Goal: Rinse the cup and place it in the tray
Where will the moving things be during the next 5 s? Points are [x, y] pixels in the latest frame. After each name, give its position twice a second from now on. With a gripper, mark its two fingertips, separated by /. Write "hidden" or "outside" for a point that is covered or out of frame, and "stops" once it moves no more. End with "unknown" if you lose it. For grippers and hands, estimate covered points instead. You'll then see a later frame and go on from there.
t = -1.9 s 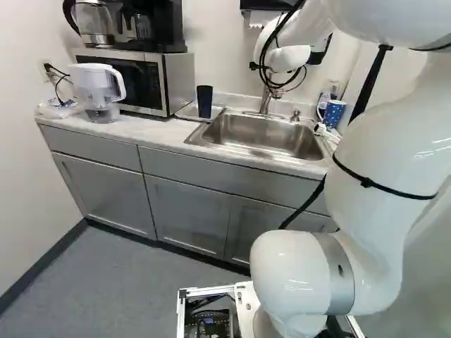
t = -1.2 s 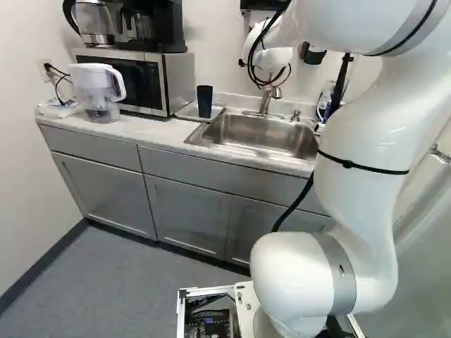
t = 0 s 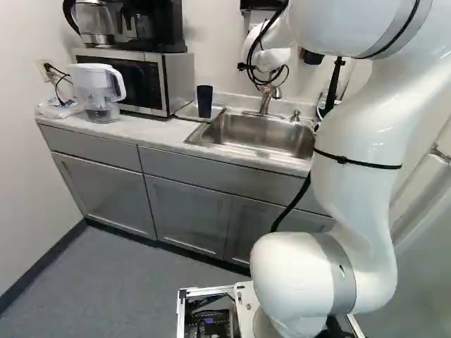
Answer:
black gripper with orange fingertips: [242, 66]/[272, 69] [242, 67]/[272, 70] [247, 67]/[277, 70] [254, 69]/[284, 72] [254, 80]/[286, 83] [255, 91]/[288, 94] [255, 102]/[289, 106] [255, 114]/[288, 117] stops

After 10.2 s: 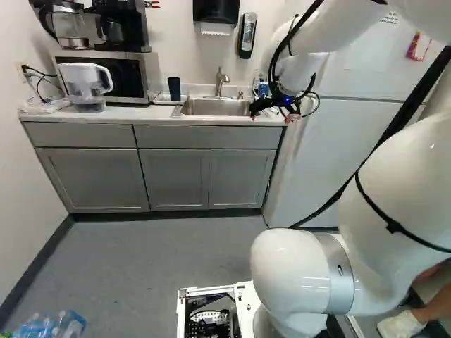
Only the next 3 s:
black gripper with orange fingertips: [253, 119]/[286, 123] [250, 123]/[283, 126] [246, 128]/[279, 132] [242, 135]/[275, 139] [238, 142]/[272, 147] [235, 150]/[269, 154] [233, 154]/[267, 159]

